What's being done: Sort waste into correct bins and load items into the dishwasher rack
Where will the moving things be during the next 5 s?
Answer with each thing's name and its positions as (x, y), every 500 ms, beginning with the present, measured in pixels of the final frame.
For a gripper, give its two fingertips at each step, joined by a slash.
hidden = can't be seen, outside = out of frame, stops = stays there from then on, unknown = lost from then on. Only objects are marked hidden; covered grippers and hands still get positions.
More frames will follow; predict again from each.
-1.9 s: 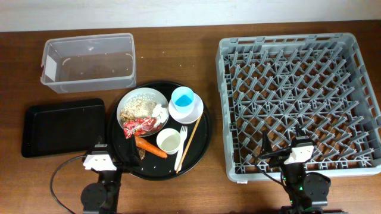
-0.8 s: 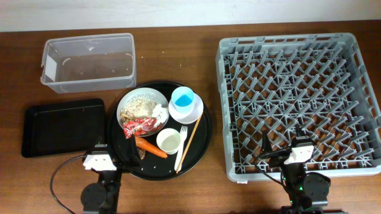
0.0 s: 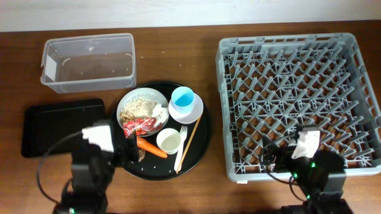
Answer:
crumpled white napkin: (160, 113) (161, 113) (146, 98) (112, 73) (109, 79) (108, 80) (108, 80) hidden hidden (108, 80) (108, 80)
red wrapper: (139, 127) (141, 126) (142, 126) (143, 127) (144, 126) (146, 126) (128, 78) (118, 65) (115, 64) stops
blue cup: (183, 99) (183, 99) (183, 99) (183, 99) (183, 99) (183, 99) (183, 99) (183, 99) (184, 90) (217, 95) (231, 102)
robot's left gripper: (103, 137)/(134, 134) (122, 104)/(150, 101) (158, 108)/(158, 108) (100, 51)/(108, 49) (124, 131)/(135, 128) (128, 132)/(134, 130) (122, 101)/(122, 101) (99, 69)/(117, 64) (177, 100)/(178, 100) (208, 91)/(208, 91) (217, 98)/(217, 98)
robot's right gripper: (264, 137)/(294, 135) (261, 137)/(291, 138) (260, 138)/(289, 139) (260, 140)/(290, 142) (261, 141)/(290, 142) (261, 141)/(290, 142) (261, 141)/(290, 143) (261, 141)/(290, 143) (261, 142)/(290, 143) (228, 116)/(234, 100) (229, 116)/(230, 106)

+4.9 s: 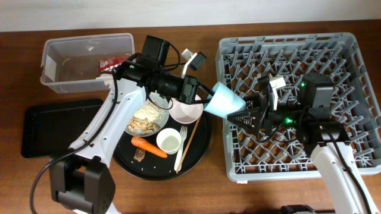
blue cup: (224, 100) (257, 111) (293, 113) (328, 116) (357, 118) (357, 118) (357, 118) (357, 118) hidden (357, 118) (357, 118)
white cup: (169, 141) (169, 141) (169, 141) (169, 141) (173, 136) (190, 113) (208, 90) (202, 92) (299, 115) (335, 124) hidden
robot's left gripper: (218, 98)/(218, 98) (143, 108)/(144, 108) (115, 110)/(117, 109) (115, 111)/(117, 110) (156, 144)/(163, 143) (196, 88)/(196, 88) (200, 89)/(200, 89) (203, 91)/(203, 92) (116, 102)/(124, 100) (113, 104)/(121, 102) (131, 97)/(144, 95)
robot's right gripper: (229, 117)/(230, 106) (262, 118)/(273, 122) (361, 112)/(373, 125) (269, 88)/(296, 92) (222, 115)/(251, 110) (229, 99)/(234, 90) (219, 100)/(218, 91) (212, 101)/(211, 91) (326, 113)/(343, 121) (330, 109)/(344, 118) (289, 100)/(315, 110)

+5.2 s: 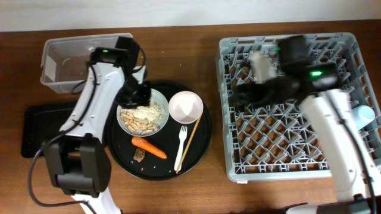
pink bowl: (186, 108) (186, 108) (280, 82) (299, 80) (318, 79) (332, 78) (329, 76) (327, 78) (351, 67) (312, 81) (313, 84)
robot's left gripper: (139, 108)/(151, 106) (106, 111)/(117, 107) stops
robot's right gripper: (229, 102)/(254, 95) (198, 112)/(206, 111) (303, 83)/(304, 83) (364, 80)/(364, 80) (340, 80)/(340, 80) (336, 79)/(336, 79) (314, 85)/(320, 84) (338, 90)/(345, 96) (361, 72)/(361, 72) (339, 79)/(339, 79) (311, 85)/(322, 79)

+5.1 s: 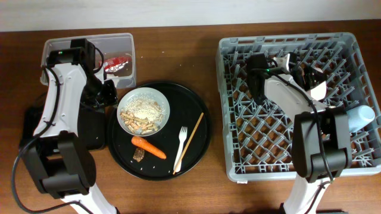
pink bowl: (313, 85) (291, 80) stops
grey plate: (143, 112) (143, 112) (143, 112) (142, 112) (139, 114) (136, 115) (91, 115) (72, 115) (78, 109) (101, 105) (169, 121)
rice and peanut shell scraps: (141, 115) (141, 115) (141, 115) (140, 116) (137, 118) (135, 120) (92, 120) (72, 127) stops
brown food lump: (139, 155) (139, 155) (139, 155) (140, 156) (142, 158) (144, 160) stops
robot's left gripper: (106, 111)/(117, 107) (106, 111)/(117, 107) (105, 112)/(118, 108) (169, 117)/(185, 120) (167, 123)/(168, 123) (161, 122)/(161, 122) (117, 108)/(117, 108) (94, 101)/(94, 101) (66, 96)/(66, 96) (123, 97)/(123, 97) (184, 128)/(192, 130)
robot's right gripper: (307, 88)/(326, 78) (317, 92)/(325, 93) (283, 102)/(305, 106) (259, 120)/(281, 120) (259, 120)/(281, 120) (259, 120)/(281, 121) (260, 121)/(283, 121) (261, 121)/(283, 122) stops

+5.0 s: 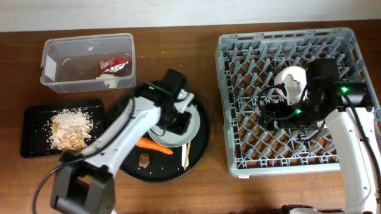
grey plate: (174, 122) (172, 123) (170, 124) (267, 67) (268, 68) (259, 70) (252, 71) stops
wooden chopstick: (190, 137) (190, 137) (190, 137) (190, 137) (190, 137) (190, 137) (190, 137) (190, 137) (210, 131) (229, 125) (241, 122)
carrot: (154, 146) (153, 147) (152, 152) (149, 159) (149, 159) (149, 159) (149, 159) (149, 159) (151, 160) (153, 161) (154, 163)
brown food lump: (144, 160) (144, 160) (143, 164) (142, 168) (142, 168) (142, 168) (142, 168) (142, 168) (144, 170) (146, 171) (147, 173)
robot's left gripper: (181, 128)/(189, 130) (84, 121)/(103, 113) stops
robot's right gripper: (259, 123)/(287, 123) (187, 127)/(204, 124) (198, 117)/(199, 118) (298, 59)/(298, 59) (283, 72)/(286, 72) (261, 76)/(262, 76) (188, 128)/(200, 126) (187, 143)/(195, 142) (186, 146)/(190, 146) (228, 126)/(229, 126) (233, 120)/(244, 118)

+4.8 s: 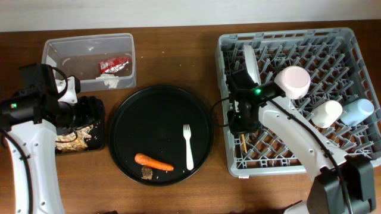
white plastic fork: (188, 147) (188, 146) (171, 114) (180, 54) (201, 39) (201, 39) (201, 39) (201, 39) (199, 40) (189, 69) (204, 107)
robot's left gripper: (84, 122)/(104, 113) (84, 122)/(105, 113) (84, 122)/(105, 113) (84, 122)/(105, 113) (84, 122)/(105, 113) (168, 49)/(195, 57) (184, 39)/(206, 47) (191, 43)/(212, 53) (195, 49)/(199, 51) (183, 76)/(188, 79) (188, 79)/(198, 82)
robot's right gripper: (240, 129)/(242, 128) (180, 135)/(194, 131) (191, 127)/(195, 126) (240, 105)/(242, 105) (238, 105)/(240, 105) (287, 103)/(315, 109) (287, 106)/(315, 112) stops

